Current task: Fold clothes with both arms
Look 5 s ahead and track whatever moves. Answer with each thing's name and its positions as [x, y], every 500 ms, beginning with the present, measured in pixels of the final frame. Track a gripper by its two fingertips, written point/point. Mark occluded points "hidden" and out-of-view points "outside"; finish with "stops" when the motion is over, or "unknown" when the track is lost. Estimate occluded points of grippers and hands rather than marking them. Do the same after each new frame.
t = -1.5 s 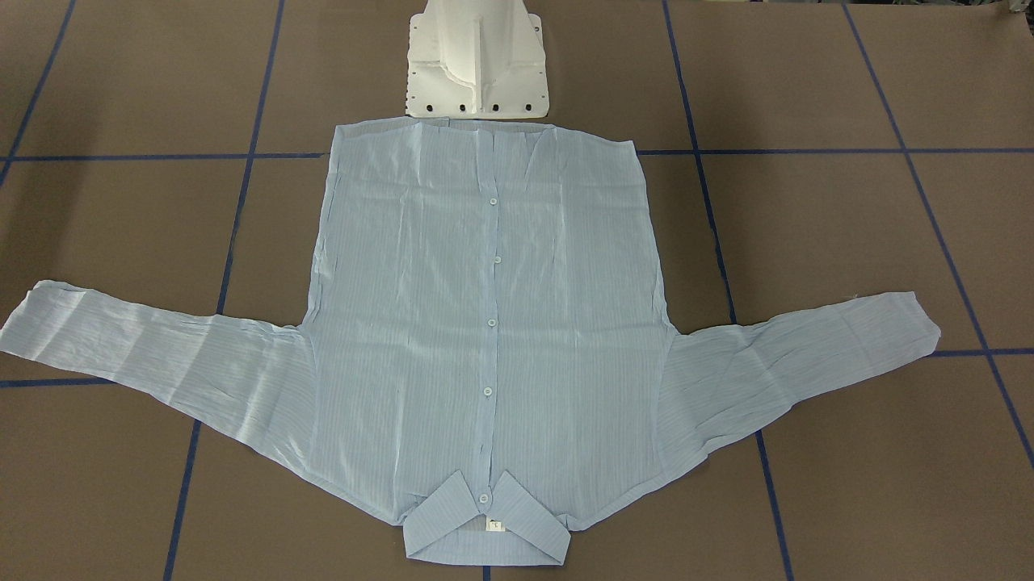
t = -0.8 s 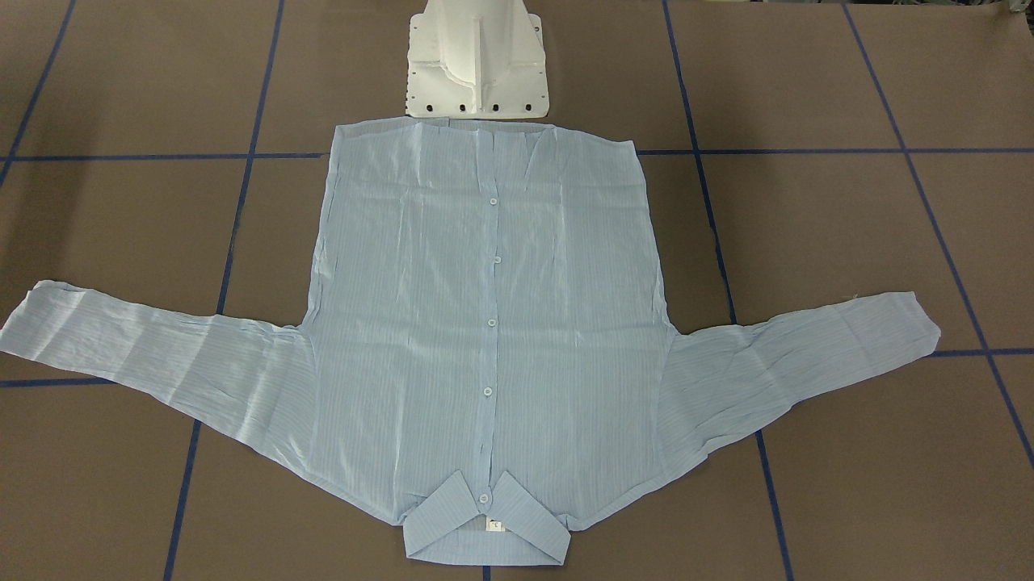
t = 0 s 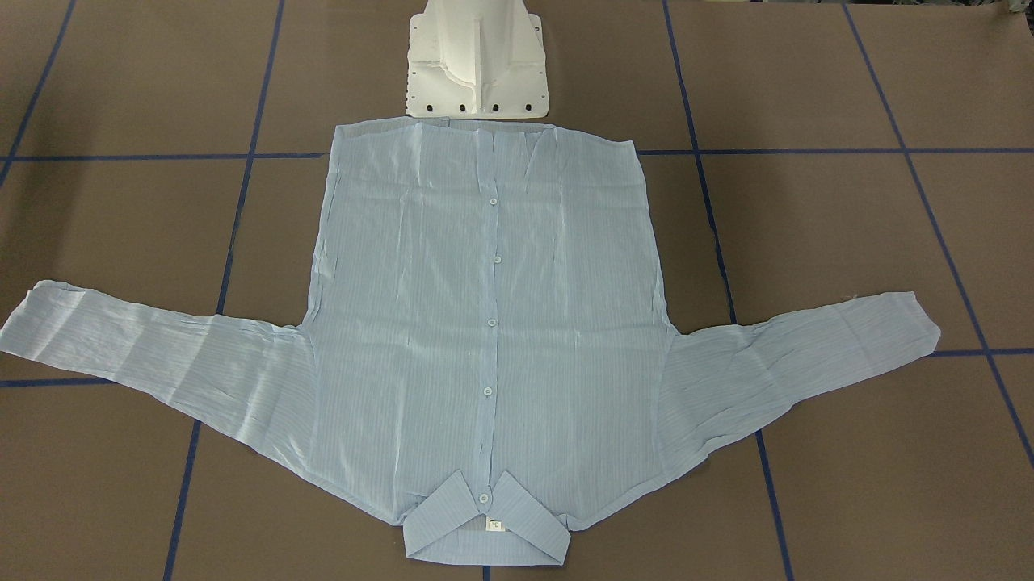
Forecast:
light blue button-up shirt: [481, 336] [481, 336] [481, 336] [481, 336] [481, 336] [481, 336] [481, 336] [487, 336] [502, 337] [514, 337] [519, 337]
robot's right gripper: outside outside [10, 306]/outside [44, 307]/outside [46, 303]/[10, 301] [31, 304]/[31, 304] [25, 309]/[25, 309] [79, 324]/[79, 324] [308, 329]/[308, 329] [492, 328]/[492, 328] [567, 309]/[567, 309]

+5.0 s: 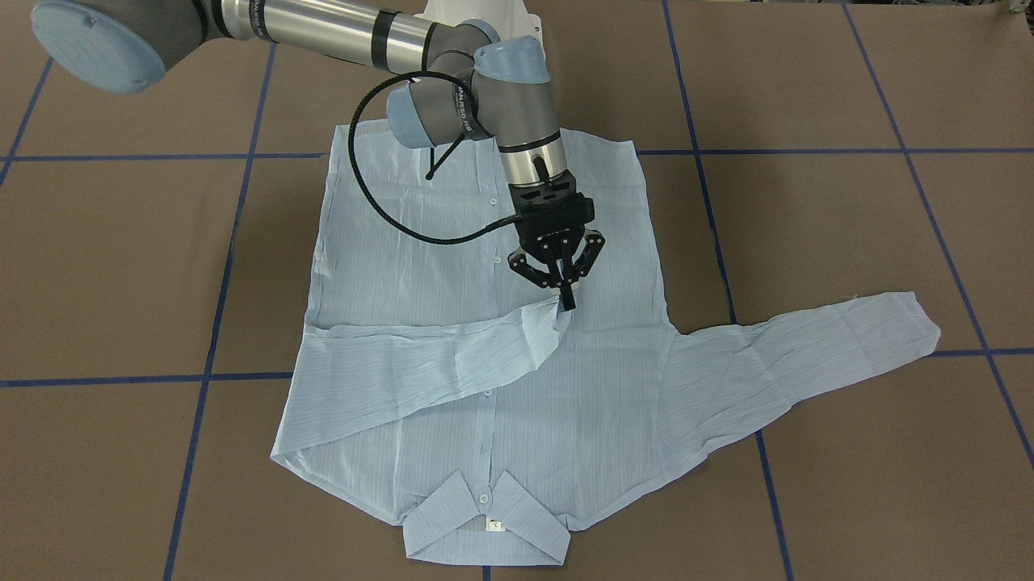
robot's left gripper: outside outside outside outside/[1014, 244] [983, 282]/[941, 270] [940, 290]/[900, 279] [931, 295]/[893, 285] [923, 298]/[887, 289] [914, 299]/[880, 290] [905, 299]/[885, 293] [881, 291]/[880, 291]
robot's right gripper: [568, 309]/[568, 309] [596, 301]/[565, 307] [487, 360]/[418, 358] [175, 365]/[94, 373] outside outside stops

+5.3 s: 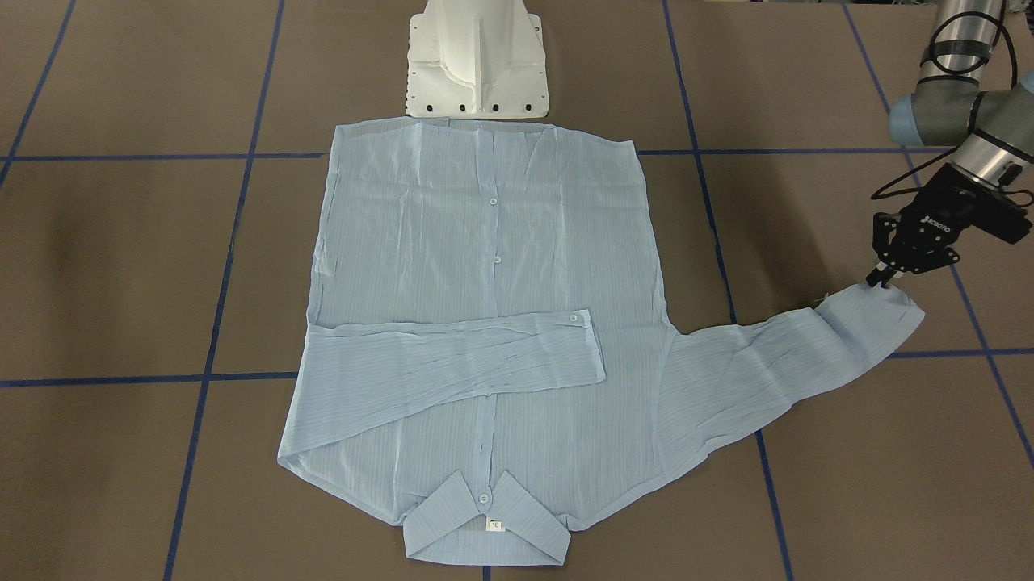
light blue button-up shirt: [517, 336] [503, 336] [489, 336] stops
robot's left gripper: [869, 287]/[868, 286] [776, 314]/[775, 313] [542, 306]/[541, 306] [425, 292]/[424, 292] [418, 283]/[377, 263] [476, 289]/[421, 261] [597, 317]/[542, 282] [710, 346]/[654, 306] [730, 349]/[672, 310] stops
robot's right gripper: outside outside outside outside outside [4, 281]/outside [210, 315]/[135, 318] [348, 343]/[276, 345] [441, 365]/[376, 367] [451, 354]/[393, 356] [429, 347]/[374, 348]

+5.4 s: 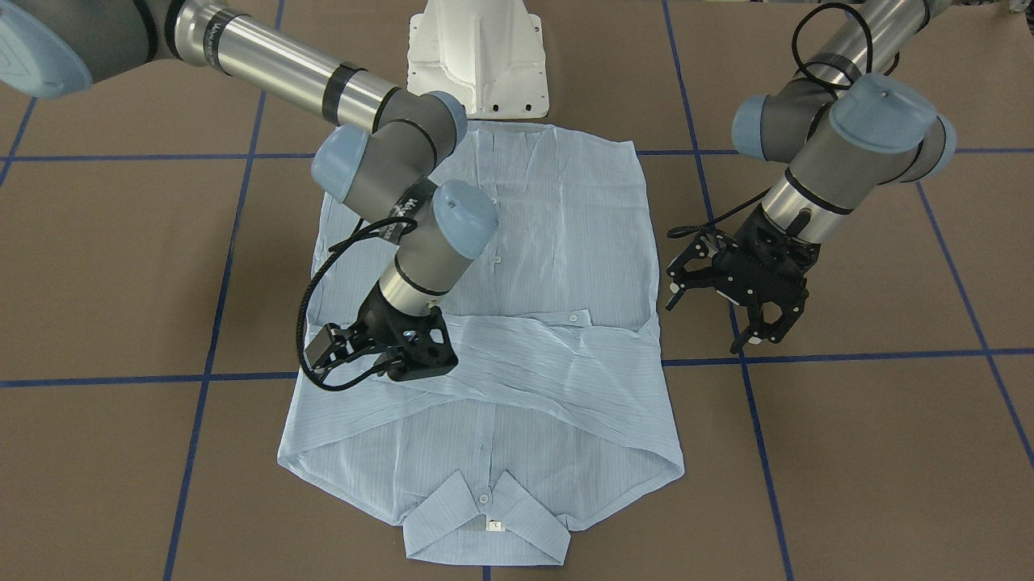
robot's left gripper: [729, 348]/[671, 310] [726, 341]/[667, 304] [720, 290]/[663, 260] [691, 206]/[640, 187] [658, 164]/[613, 155] [646, 151]/[612, 149] [639, 152]/[619, 151] [635, 153]/[623, 153] [621, 151]/[621, 151] [613, 153]/[613, 153] [610, 155]/[610, 155]
robot's right gripper: [376, 371]/[320, 378] [289, 406]/[215, 424] [248, 295]/[172, 302] [239, 213]/[180, 217] [272, 187]/[218, 186] [292, 170]/[240, 168] [295, 167]/[243, 165] [296, 166]/[244, 164] [299, 163]/[250, 160] [313, 152]/[268, 147] [335, 143]/[302, 139]

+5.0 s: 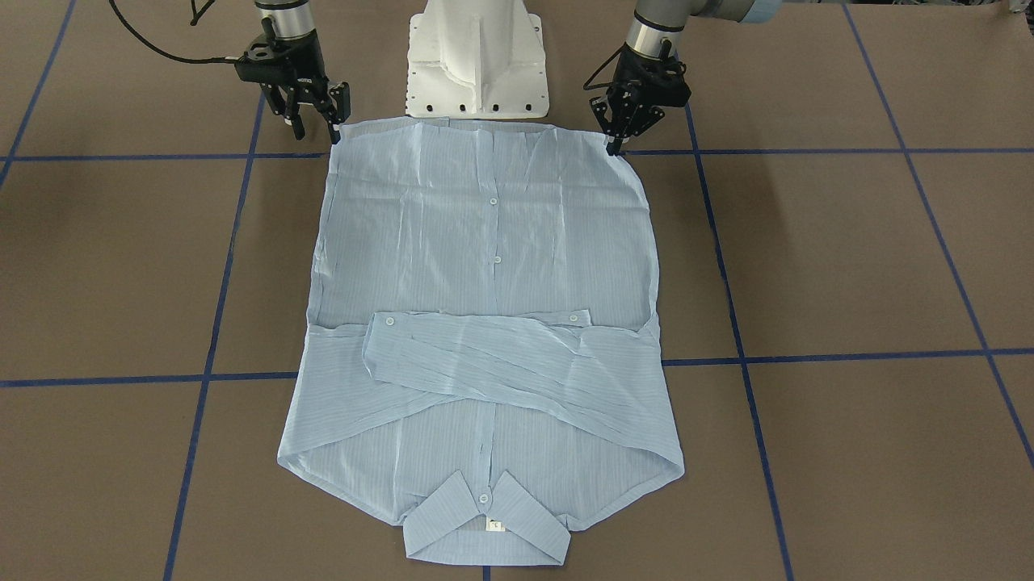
light blue button-up shirt: [485, 336] [485, 336] [485, 336] [485, 336] [476, 303] [466, 268] [462, 259] [465, 284] [469, 308] [470, 316] [470, 316]
robot's left gripper: [610, 155]/[610, 155] [609, 154]/[609, 154] [609, 154]/[609, 154] [609, 154]/[609, 154] [607, 149]/[607, 149] [591, 84]/[591, 84] outside [596, 83]/[596, 83] [629, 192]/[629, 192] [628, 288]/[628, 288] [641, 343]/[641, 343]
robot's right gripper: [336, 143]/[302, 139] [351, 144]/[322, 139] [351, 139]/[329, 136] [349, 135]/[333, 133] [336, 132]/[336, 132] [302, 62]/[302, 62] [286, 18]/[286, 18] [275, 68]/[275, 68] [267, 200]/[267, 200] [285, 317]/[285, 317] [289, 356]/[289, 356]

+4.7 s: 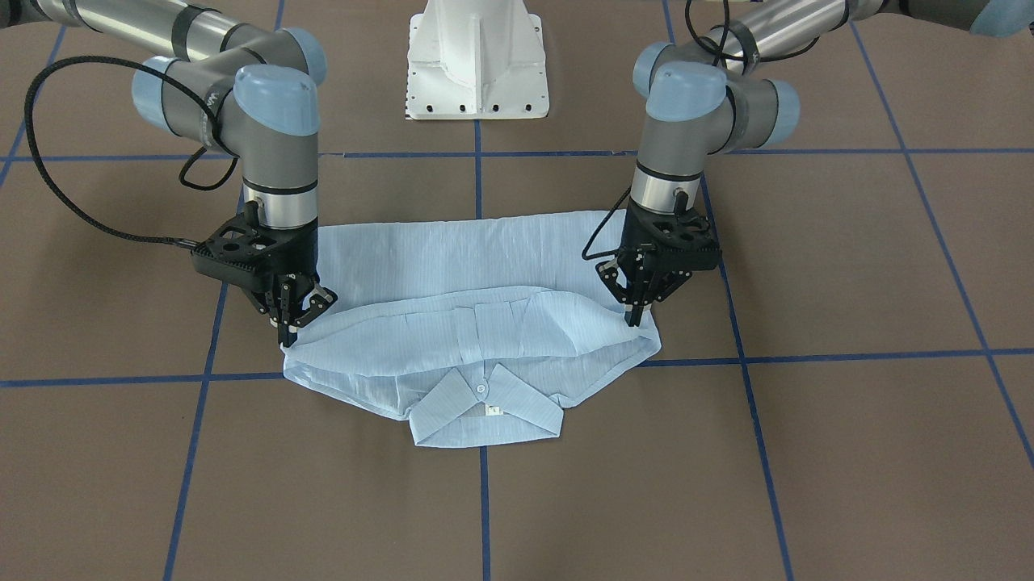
light blue button-up shirt: [470, 316] [470, 316] [470, 316] [470, 316] [470, 316] [471, 315] [473, 313] [508, 311] [535, 338] [558, 375] [576, 402]
robot's left gripper: [632, 324]/[632, 324] [644, 346]/[644, 346] [644, 347]/[644, 347] [653, 313]/[614, 307] [661, 258]/[612, 245] [634, 239]/[597, 229] [615, 223]/[613, 222] [658, 236]/[657, 236] [732, 372]/[731, 372] [718, 498]/[716, 498] [763, 532]/[725, 525]
robot's right gripper: [289, 343]/[289, 343] [293, 356]/[292, 356] [306, 358]/[276, 347] [311, 348]/[251, 332] [310, 344]/[249, 330] [310, 344]/[248, 329] [310, 344]/[248, 329] [311, 343]/[250, 329] [320, 341]/[259, 327] [333, 337]/[271, 325] [360, 337]/[299, 324]

